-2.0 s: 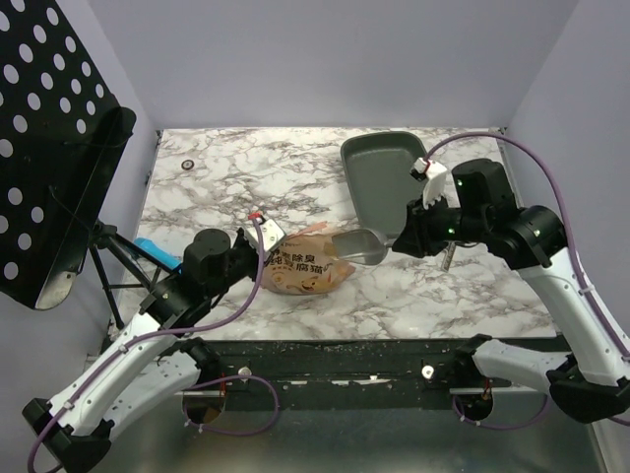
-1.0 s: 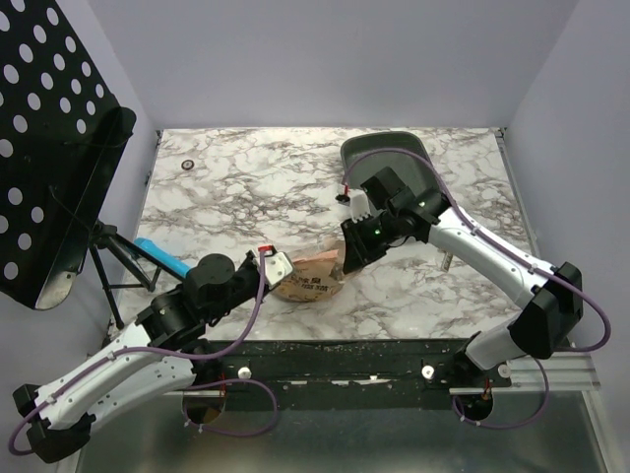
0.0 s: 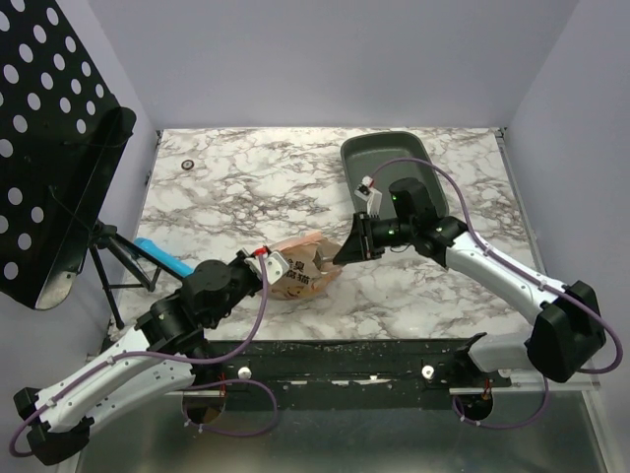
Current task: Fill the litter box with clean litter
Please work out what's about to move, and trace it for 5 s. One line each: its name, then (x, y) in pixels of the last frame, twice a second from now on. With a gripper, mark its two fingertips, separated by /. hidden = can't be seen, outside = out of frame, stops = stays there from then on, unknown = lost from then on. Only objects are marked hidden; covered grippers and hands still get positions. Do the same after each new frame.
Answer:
orange cat litter bag: (301, 267) (300, 270) (300, 273) (299, 271) (295, 271) (285, 276) (287, 282) (292, 284) (294, 285) (292, 283) (292, 280)
metal scoop: (314, 265) (326, 261) (337, 264) (337, 265) (336, 261) (318, 265) (319, 272) (328, 275) (342, 274) (352, 272) (362, 251)
robot's left gripper: (271, 252)/(271, 252) (281, 255)/(281, 255) (293, 260)/(293, 260) (293, 258)/(293, 258) (271, 253)/(271, 253) (247, 258)/(247, 258) (276, 261)/(276, 261) (287, 265)/(287, 265) (290, 265)/(290, 265) (285, 260)/(285, 260) (277, 255)/(277, 255)
robot's right gripper: (334, 260)/(337, 260) (357, 259)/(360, 259) (369, 268)/(371, 270) (369, 270)/(370, 273) (371, 269)/(371, 272) (349, 271)/(350, 274) (351, 280)/(352, 283) (363, 281)/(364, 284) (376, 284)/(377, 287) (385, 288)/(385, 290) (391, 283)/(390, 286)

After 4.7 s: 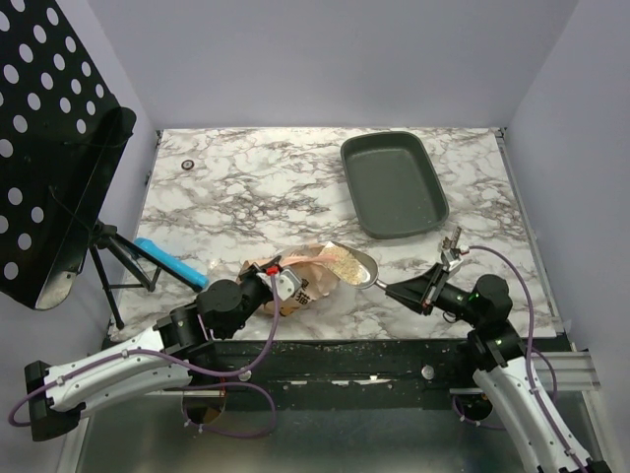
metal scoop: (356, 267) (366, 240) (376, 212) (392, 189) (403, 196) (406, 182) (412, 169) (391, 183) (371, 202) (357, 241) (344, 258)
robot's right gripper: (388, 286)/(387, 289) (393, 276)/(392, 280) (399, 240)/(397, 243) (408, 218)/(407, 222) (413, 215)/(418, 220) (415, 186)/(421, 187) (422, 178)/(429, 178) (412, 183)/(419, 181) (401, 216)/(406, 213) (393, 246)/(397, 243) (373, 257)/(377, 254)

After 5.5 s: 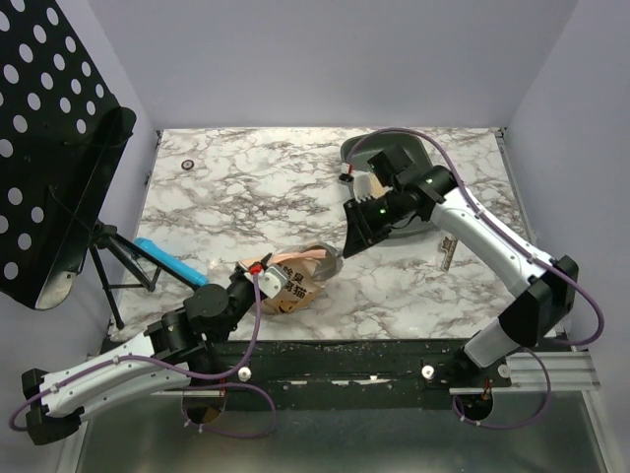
metal scoop: (326, 261) (316, 272) (309, 276) (314, 265) (331, 267) (344, 273) (350, 271) (361, 247) (384, 203) (407, 179) (412, 183)
robot's left gripper: (273, 255)/(273, 255) (278, 257)/(278, 257) (278, 258)/(278, 258) (281, 257)/(281, 257) (286, 257)/(286, 257) (289, 258)/(289, 258) (283, 255)/(283, 255) (267, 247)/(267, 247) stops
robot's right gripper: (345, 255)/(349, 253) (317, 271)/(319, 270) (314, 273)/(316, 273) (343, 264)/(344, 265) (371, 265)/(372, 267) (382, 282)/(382, 285) (386, 285)/(386, 288) (394, 272)/(394, 275) (411, 221)/(410, 225) (424, 194)/(428, 198) (427, 189)/(434, 190)

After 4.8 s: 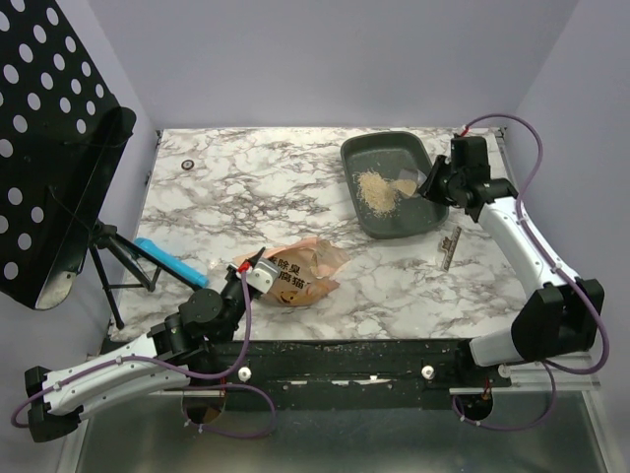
metal scoop: (412, 184) (410, 181) (398, 195) (368, 226) (346, 255) (327, 264) (315, 274) (307, 283) (313, 279) (327, 275) (340, 280)
robot's left gripper: (265, 247)/(265, 247) (265, 247)/(265, 247) (265, 247)/(265, 247) (265, 248)/(265, 248) (266, 248)/(266, 248) (271, 250)/(271, 250) (278, 254)/(278, 254) stops
robot's right gripper: (422, 191)/(428, 193) (415, 182)/(423, 181) (414, 191)/(422, 189) (399, 238)/(404, 235) (376, 257)/(381, 253) (341, 262)/(346, 259) (316, 273)/(321, 272) (312, 283)/(315, 284) (336, 275)/(338, 276) (365, 281)/(366, 282) (377, 294)/(377, 296)

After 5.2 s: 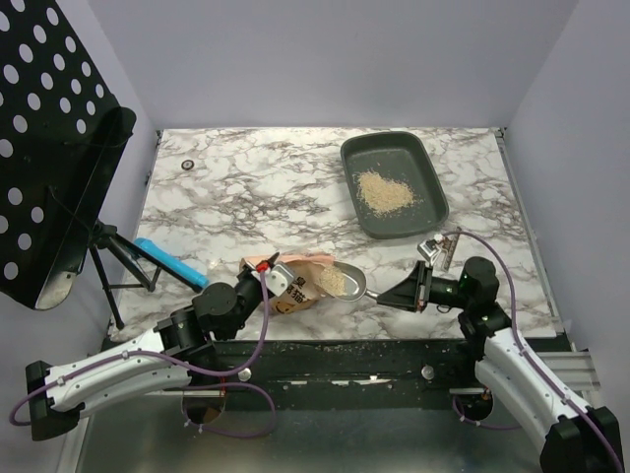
metal scoop: (345, 282) (352, 263) (366, 226) (392, 197) (408, 188) (411, 173) (398, 182) (374, 211) (350, 242) (329, 263) (310, 280)
robot's left gripper: (281, 254)/(281, 254) (270, 249)/(270, 249) (260, 246)/(260, 246) (259, 246)/(259, 246) (259, 246)/(259, 246) (260, 246)/(260, 246) (260, 245)/(260, 245) (260, 245)/(260, 245) (260, 245)/(260, 245) (263, 246)/(263, 246) (272, 250)/(272, 250)
robot's right gripper: (378, 298)/(378, 299) (384, 290)/(384, 291) (394, 250)/(394, 254) (406, 224)/(408, 228) (413, 208)/(419, 211) (418, 185)/(425, 185) (404, 192)/(411, 190) (399, 214)/(406, 211) (383, 259)/(387, 255) (352, 266)/(356, 262) (319, 279)/(322, 277)

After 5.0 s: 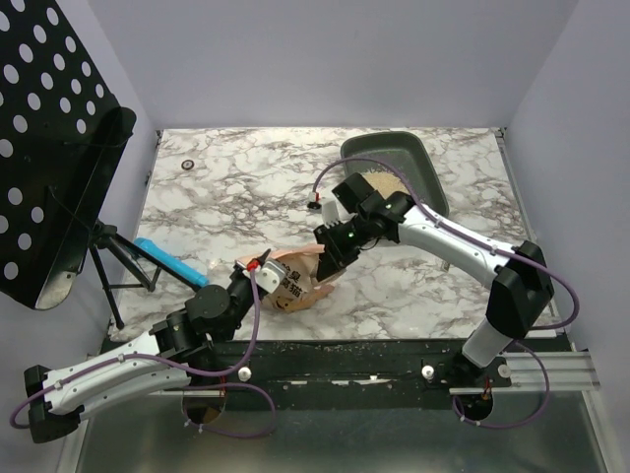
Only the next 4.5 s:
metal scoop: (310, 280) (302, 283) (302, 282) (312, 275) (326, 276) (340, 277) (344, 250) (369, 215) (387, 196) (401, 182)
robot's left gripper: (272, 250)/(272, 250) (276, 253)/(276, 253) (276, 253)/(276, 253) (275, 253)/(275, 253) (275, 253)/(275, 253) (272, 251)/(272, 251) (258, 247)/(258, 247) stops
robot's right gripper: (318, 280)/(322, 277) (312, 287)/(315, 286) (320, 281)/(321, 281) (345, 278)/(346, 278) (363, 287)/(364, 288) (372, 294)/(372, 296) (377, 278)/(377, 280) (389, 237)/(391, 240) (406, 229)/(410, 232) (405, 185)/(411, 186)

